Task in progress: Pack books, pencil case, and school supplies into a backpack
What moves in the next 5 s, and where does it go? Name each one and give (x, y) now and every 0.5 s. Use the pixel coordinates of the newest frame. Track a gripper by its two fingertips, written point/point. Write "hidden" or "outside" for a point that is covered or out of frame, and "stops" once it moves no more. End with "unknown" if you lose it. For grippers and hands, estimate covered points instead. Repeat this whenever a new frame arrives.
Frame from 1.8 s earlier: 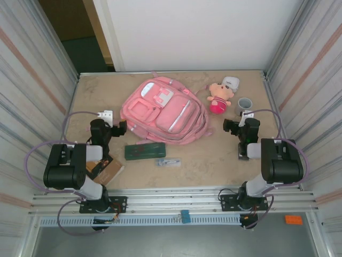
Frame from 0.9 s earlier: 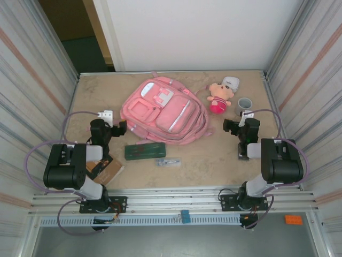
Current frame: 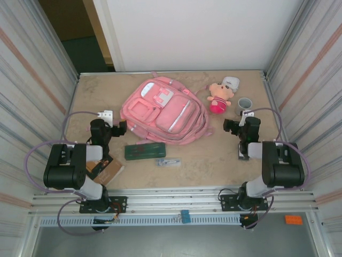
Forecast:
pink backpack: (165, 111) (165, 111) (166, 113) (170, 114) (176, 117) stops
dark green pencil case: (145, 151) (145, 151) (144, 152) (143, 153) (141, 155) stops
clear plastic stationery case: (168, 162) (168, 162) (169, 163) (169, 163) (165, 166) (162, 168) stops
robot's left gripper: (106, 118)/(123, 120) (114, 91)/(129, 89) (138, 131)/(147, 127) (146, 124)/(154, 120) (150, 117)/(158, 114) (142, 107)/(154, 106) (136, 118)/(148, 118) (138, 116)/(149, 121) (178, 131)/(181, 146) (186, 127)/(189, 141) (186, 128)/(188, 137)
robot's right gripper: (229, 119)/(246, 122) (205, 90)/(224, 86) (190, 127)/(202, 126) (183, 141)/(193, 141) (168, 149)/(179, 149) (169, 136)/(181, 137) (180, 132)/(190, 133) (168, 136)/(178, 135) (201, 127)/(210, 131) (201, 135)/(210, 140) (200, 135)/(209, 139)

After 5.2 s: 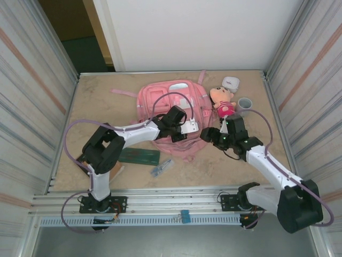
pink backpack: (175, 117) (174, 117) (170, 121) (165, 126) (163, 125) (163, 126) (161, 126) (162, 126) (165, 126) (163, 126) (161, 125)
robot's left gripper: (187, 130)/(187, 131) (183, 118)/(183, 118) (171, 117)/(171, 118) (163, 115)/(164, 116) (159, 113)/(159, 114) (157, 114)/(157, 115) (156, 113)/(157, 114) (162, 114)/(162, 115) (163, 116)/(163, 117) (160, 117)/(160, 117) (158, 115)/(158, 115)
robot's right gripper: (201, 134)/(210, 139) (205, 125)/(215, 130) (211, 119)/(221, 122) (204, 132)/(211, 128) (203, 133)/(209, 132) (203, 130)/(205, 129) (197, 134)/(197, 134) (191, 139)/(191, 139) (200, 135)/(200, 135) (203, 130)/(211, 130) (197, 138)/(203, 138)

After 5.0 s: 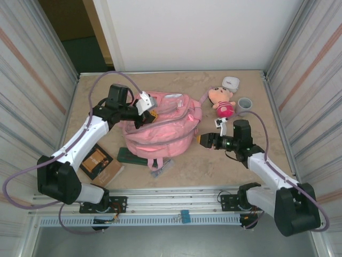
pink backpack: (161, 125) (162, 125) (162, 125) (162, 125) (161, 122) (165, 119) (166, 118) (167, 118) (168, 120) stops
robot's left gripper: (158, 115)/(158, 115) (159, 115)/(159, 116) (159, 114)/(159, 115) (159, 113)/(159, 114) (160, 110)/(161, 111) (166, 108)/(166, 108) (174, 110)/(175, 111) (176, 108)/(176, 109) (174, 111)/(175, 112) (177, 114)/(178, 115) (159, 107)/(165, 110)
robot's right gripper: (197, 138)/(203, 138) (193, 130)/(198, 130) (192, 131)/(194, 131) (193, 132)/(193, 132) (191, 132)/(191, 132) (186, 135)/(186, 135) (172, 140)/(172, 140) (162, 138)/(167, 138) (182, 120)/(193, 126) (180, 123)/(183, 126) (178, 116)/(178, 116)

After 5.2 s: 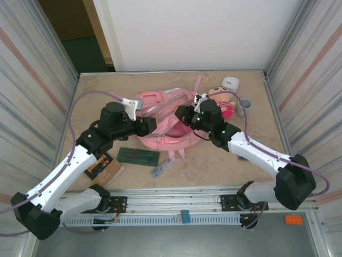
pink backpack: (170, 119) (170, 119) (170, 119) (170, 118) (173, 119) (176, 120) (176, 119) (172, 115) (168, 111) (166, 109) (166, 109)
robot's left gripper: (151, 120)/(158, 121) (153, 142)/(159, 140) (156, 138)/(162, 138) (160, 134)/(163, 134) (153, 136)/(154, 136) (141, 131)/(141, 131) (139, 125)/(144, 125) (144, 113)/(154, 122) (144, 116)/(156, 123) (129, 131)/(142, 127) (102, 159)/(113, 143)
robot's right gripper: (175, 109)/(175, 110) (176, 105)/(177, 105) (175, 105)/(176, 106) (175, 107)/(175, 108) (179, 106)/(179, 106) (185, 95)/(185, 95) (186, 91)/(186, 91) (180, 94)/(180, 95) (180, 104)/(180, 104) (192, 113)/(202, 119) (192, 121)/(206, 126)

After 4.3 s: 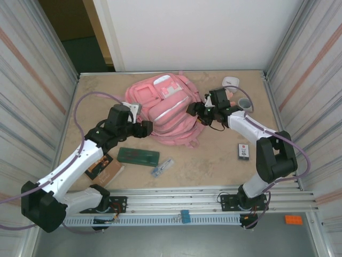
black and brown book: (101, 165) (101, 165) (101, 165) (119, 155) (123, 152) (124, 151) (125, 149) (127, 148) (125, 144) (123, 141) (113, 129)
dark green pencil case: (138, 156) (138, 156) (138, 156) (147, 146) (149, 143) (150, 143) (151, 142) (153, 142) (154, 142) stops
robot's left gripper: (139, 122)/(152, 124) (111, 146)/(124, 133) (106, 160)/(116, 145) (128, 149)/(138, 136) (115, 147)/(124, 132) (109, 163)/(114, 150) (112, 165)/(117, 153) (117, 158)/(122, 146) (121, 150)/(125, 140) (124, 147)/(126, 145) (111, 137)/(114, 136)
robot's right gripper: (187, 111)/(194, 117) (197, 116)/(210, 123) (185, 122)/(199, 126) (181, 120)/(194, 123) (155, 128)/(165, 128) (129, 144)/(137, 140) (134, 148)/(137, 147) (137, 148)/(139, 147) (138, 146)/(140, 146) (137, 146)/(139, 146) (140, 132)/(146, 131)

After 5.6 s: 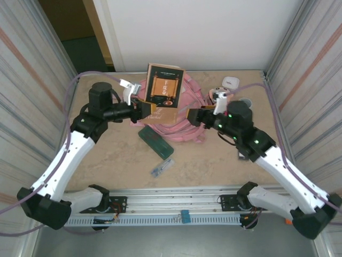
pink backpack: (170, 106) (170, 106) (170, 106) (170, 106) (170, 106) (170, 106) (168, 112) (165, 120) (168, 123) stops
black and brown book: (162, 94) (174, 97) (186, 100) (192, 100) (226, 108) (233, 111) (227, 115) (219, 119) (227, 118) (217, 136) (192, 139)
dark green pencil case: (156, 142) (156, 142) (156, 142) (156, 142) (156, 142) (156, 142) (150, 147) (142, 154) stops
robot's left gripper: (154, 105)/(156, 106) (167, 109)/(167, 111) (174, 110)/(174, 113) (175, 109)/(175, 112) (168, 122)/(177, 126) (178, 110)/(188, 120) (179, 120)/(180, 120) (172, 135)/(172, 135) (173, 123)/(173, 124) (167, 111)/(167, 111) (170, 111)/(171, 111)
robot's right gripper: (188, 109)/(201, 107) (194, 115)/(207, 111) (186, 120)/(190, 113) (193, 115)/(193, 114) (229, 118)/(231, 118) (229, 124)/(231, 124) (228, 125)/(230, 125) (218, 129)/(219, 129) (226, 127)/(228, 127) (219, 144)/(220, 145) (196, 146)/(197, 147)

